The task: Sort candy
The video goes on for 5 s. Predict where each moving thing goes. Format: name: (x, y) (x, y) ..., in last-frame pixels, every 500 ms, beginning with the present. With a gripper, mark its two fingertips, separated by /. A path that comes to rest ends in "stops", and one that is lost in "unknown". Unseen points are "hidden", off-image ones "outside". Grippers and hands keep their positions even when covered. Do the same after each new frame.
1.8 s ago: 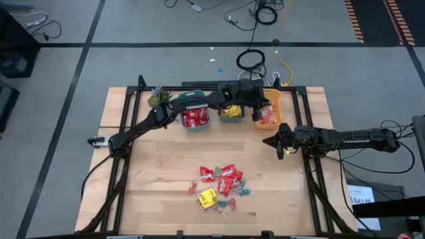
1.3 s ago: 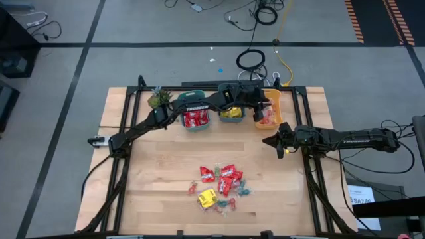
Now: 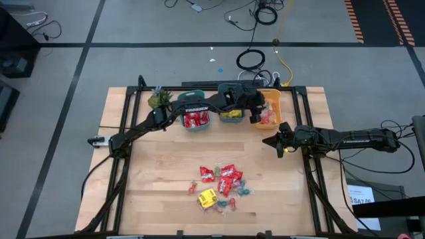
robot's left gripper: (264, 97)/(266, 106) (244, 93)/(248, 101) (233, 119)/(238, 128) (222, 155)/(228, 163) (208, 173)/(213, 182) (194, 183)/(196, 192) (188, 181)/(190, 189) (184, 181)/(185, 190) (186, 177)/(189, 185) (189, 179)/(193, 186) (187, 180)/(187, 181)

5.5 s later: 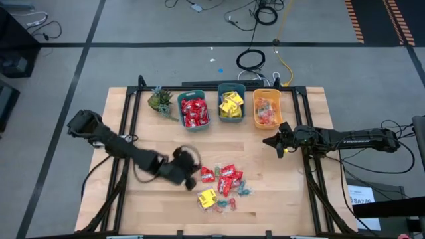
robot's left gripper: (200, 167)/(201, 167) (241, 117)/(241, 117) (270, 97)/(270, 98) (269, 95)/(271, 102) (271, 94)/(274, 101) (265, 98)/(267, 105) (255, 122)/(256, 130) (216, 132)/(219, 140) (185, 138)/(187, 146) (178, 142)/(179, 150) (178, 142)/(178, 150)
robot's right gripper: (262, 141)/(262, 141) (262, 141)/(262, 141) (262, 141)/(262, 141) (262, 141)/(262, 141) (262, 141)/(262, 141) (262, 141)/(262, 141) (262, 141)/(262, 141) (262, 139)/(262, 139) (262, 137)/(263, 136) (254, 143)/(254, 139) (235, 161)/(234, 153)

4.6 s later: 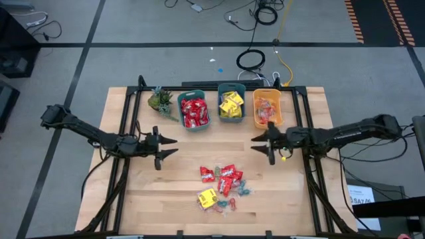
red candy packet: (228, 171) (228, 171) (226, 171) (224, 170) (225, 166) (216, 143) (200, 114) (195, 106) stops
robot's left gripper: (178, 142)/(178, 150) (178, 142)/(178, 150) (174, 139)/(175, 147) (175, 138)/(175, 146) (173, 136)/(173, 144) (167, 136)/(166, 144) stops
robot's right gripper: (251, 147)/(251, 141) (233, 166)/(232, 159) (229, 174)/(228, 167) (229, 171)/(229, 170) (233, 166)/(233, 166) (220, 146)/(220, 146) (204, 111)/(205, 109) (198, 112)/(202, 106) (210, 115)/(214, 109) (213, 140)/(216, 133) (206, 173)/(205, 165)

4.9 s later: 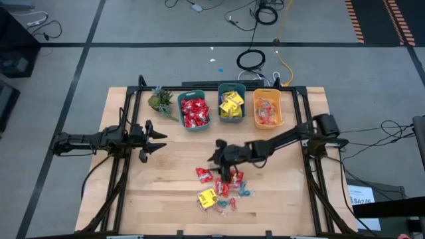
red candy packet: (204, 175) (203, 174) (203, 173) (202, 160) (197, 138) (193, 113) (193, 108) stops
robot's right gripper: (208, 168)/(207, 160) (203, 178)/(202, 170) (205, 174)/(205, 173) (204, 166)/(204, 165) (196, 132)/(196, 132) (191, 99)/(193, 98) (192, 98)/(198, 93) (218, 122)/(221, 116) (216, 152)/(219, 144) (214, 167)/(217, 156) (215, 166)/(216, 163)

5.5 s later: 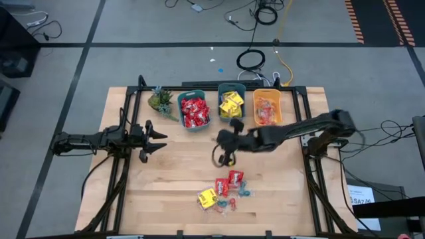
green wrapped lollipop: (217, 140) hidden hidden hidden hidden hidden hidden (273, 113) (273, 113) (273, 113) hidden
robot's right gripper: (218, 141)/(218, 141) (245, 109)/(245, 109) (273, 103)/(273, 103) (269, 106)/(276, 104) (267, 107)/(275, 105) (244, 122)/(248, 114) (245, 156)/(247, 148) (252, 181)/(253, 172) (242, 187)/(242, 179) (253, 177)/(253, 177) (262, 124)/(262, 123)

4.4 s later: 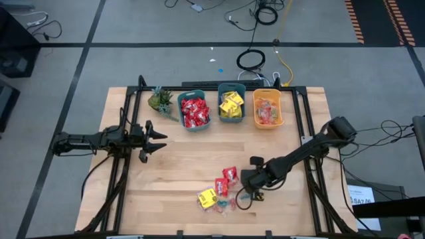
blue wrapped lollipop: (246, 197) (246, 197) (246, 197) (246, 197) (246, 197) (246, 197) (246, 197) hidden hidden hidden (262, 115)
robot's right gripper: (248, 181)/(248, 180) (258, 137)/(258, 137) (275, 103)/(275, 103) (269, 101)/(276, 98) (268, 102)/(276, 98) (248, 139)/(251, 131) (247, 179)/(248, 170) (246, 202)/(245, 193) (248, 189)/(248, 188) (262, 126)/(262, 126) (270, 105)/(272, 104)

